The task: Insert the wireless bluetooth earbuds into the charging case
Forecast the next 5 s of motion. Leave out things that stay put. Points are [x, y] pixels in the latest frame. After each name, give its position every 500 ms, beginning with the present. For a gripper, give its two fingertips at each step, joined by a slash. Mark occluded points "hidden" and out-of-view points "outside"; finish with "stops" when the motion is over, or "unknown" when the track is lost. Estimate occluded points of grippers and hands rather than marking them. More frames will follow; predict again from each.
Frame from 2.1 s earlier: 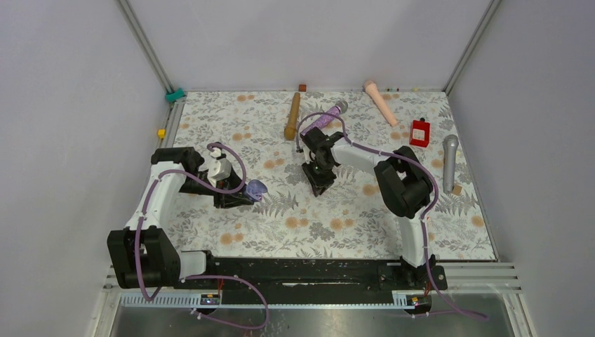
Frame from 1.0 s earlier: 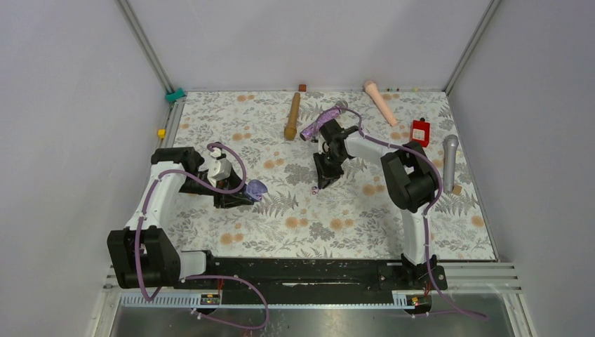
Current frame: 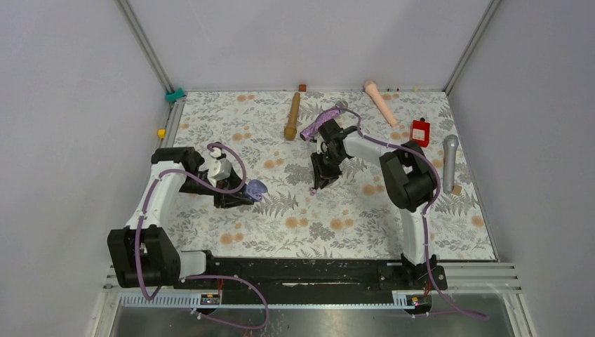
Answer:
purple earbud: [313, 191] [307, 196] [301, 201] [295, 206] [294, 207] [293, 207] [295, 186] [296, 166] [278, 180] [274, 234] [279, 273]
robot's right gripper: [316, 188]/[320, 188] [308, 192]/[313, 192] [299, 198]/[302, 198] [296, 202]/[299, 202] [294, 208]/[296, 207] [293, 208]/[294, 208] [294, 199]/[295, 198] [301, 167]/[302, 166] [278, 176]/[278, 174] [268, 192]/[269, 191] [285, 207]/[285, 204]

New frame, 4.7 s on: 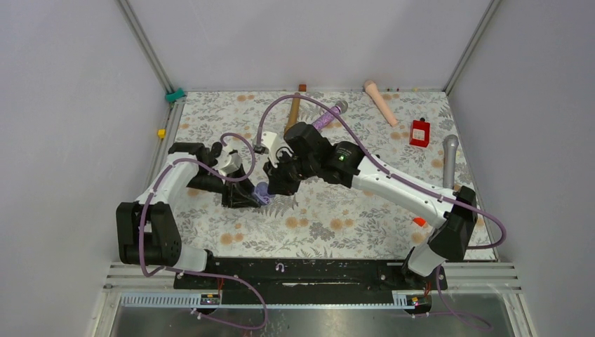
lavender earbud charging case: [262, 194] [245, 177] [234, 169] [232, 168] [233, 168] [233, 168] [233, 168] [233, 168] [236, 170] [245, 176] [260, 182]
purple earbud: [280, 267] [279, 276] [279, 277] [279, 277] [279, 277] [279, 277] [279, 277] [279, 277] [276, 261] [271, 224] [271, 193]
robot's left gripper: [263, 197]/[262, 204] [247, 182]/[247, 188] [233, 173]/[235, 179] [233, 172]/[235, 178] [233, 172]/[235, 178] [234, 173]/[235, 179] [234, 173]/[235, 179] [234, 173]/[235, 179] [236, 174]/[237, 180] [247, 180]/[247, 186] [266, 190]/[265, 195]
robot's right gripper: [268, 192]/[269, 190] [290, 223]/[291, 216] [283, 260]/[282, 249] [281, 273]/[279, 263] [281, 282]/[280, 273] [281, 281]/[280, 274] [281, 279]/[280, 273] [280, 276]/[280, 275] [275, 270]/[275, 270] [280, 198]/[280, 198] [276, 175]/[276, 174]

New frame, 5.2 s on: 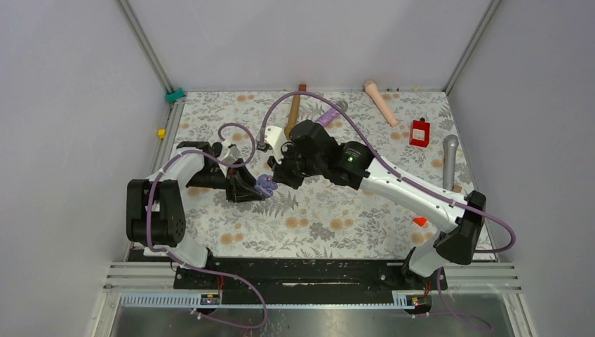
purple earbud: [271, 180] [265, 184] hidden hidden hidden hidden [261, 188] [260, 188] hidden hidden [261, 193]
robot's right gripper: [274, 178]/[274, 178] [267, 182]/[268, 182] [264, 185]/[264, 185] [263, 186]/[263, 186] [263, 186]/[263, 186] [264, 187]/[264, 187] [266, 188]/[266, 188] [264, 188]/[264, 187] [262, 188]/[262, 188] [261, 190]/[262, 187] [267, 188]/[268, 185]

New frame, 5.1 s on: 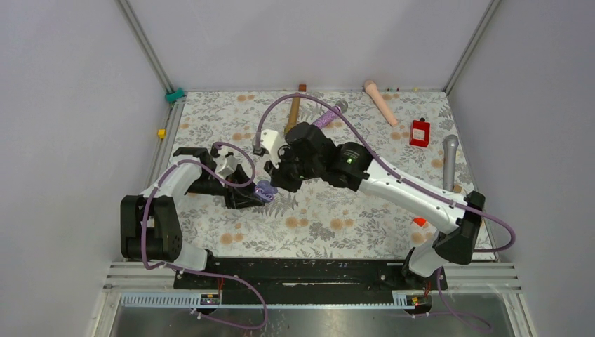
lavender earbud charging case: [265, 191] [265, 191] [264, 193] [263, 189] [260, 177] [257, 164] [257, 162] hidden [278, 165] [298, 164] hidden
robot's left gripper: [267, 195]/[266, 202] [267, 195]/[266, 202] [267, 196]/[265, 202] [268, 190]/[267, 196] [264, 180]/[263, 185] [260, 163]/[259, 170] [257, 170]/[260, 176] [253, 155]/[258, 158] [270, 167]/[275, 169] [302, 174]/[306, 176] [299, 166]/[316, 171]
robot's right gripper: [272, 184]/[273, 181] [276, 182]/[277, 180] [271, 190]/[272, 188] [301, 170]/[311, 153] [335, 162]/[354, 141] [337, 162]/[356, 142] [340, 162]/[360, 143] [342, 163]/[363, 144] [343, 162]/[364, 144] [344, 161]/[366, 143] [347, 160]/[369, 143]

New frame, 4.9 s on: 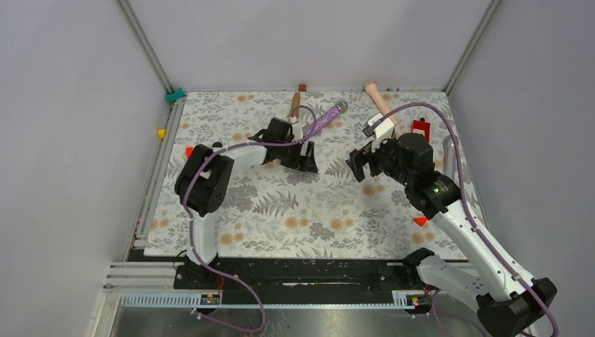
black earbud charging case: [216, 150] [216, 150] [216, 150] [216, 150] [234, 152] [258, 155] [281, 158] [289, 161] [292, 164] [295, 167] [295, 169]
robot's left gripper: [301, 167]/[317, 171] [251, 141]/[272, 143] [216, 136]/[239, 139] [206, 143]/[227, 144] [215, 150]/[222, 150] [249, 135]/[256, 137] [286, 150]/[290, 160] [293, 159]/[295, 170] [296, 161]/[297, 173] [297, 161]/[299, 173] [297, 163]/[299, 178]
robot's right gripper: [347, 160]/[369, 143] [349, 158]/[372, 141] [347, 161]/[370, 143] [346, 162]/[369, 144] [346, 162]/[368, 145] [330, 157]/[350, 147] [310, 149]/[320, 151] [305, 152]/[307, 161] [298, 157]/[297, 166] [291, 165]/[289, 175] [290, 168]/[289, 176]

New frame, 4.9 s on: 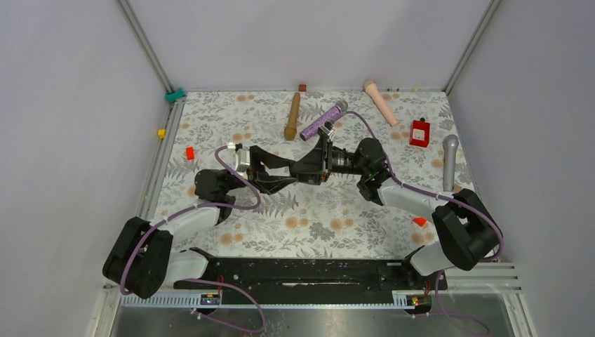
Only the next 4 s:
black earbud charging case: [295, 169] [295, 163] [324, 167] [324, 182] hidden hidden hidden hidden [311, 158]
robot's left gripper: [297, 163]/[299, 177] [290, 153]/[295, 183] [273, 119]/[284, 140] [305, 145]/[314, 156] [314, 158]/[320, 166] [324, 171]/[328, 179] [329, 181]/[330, 183] [328, 180]/[329, 182] [312, 161]/[312, 165]
robot's right gripper: [290, 169]/[289, 177] [290, 166]/[293, 168] [315, 175]/[325, 160] [320, 192]/[325, 168] [328, 190]/[332, 167] [327, 188]/[331, 165] [328, 191]/[331, 168] [328, 191]/[334, 161] [333, 178]/[345, 148]

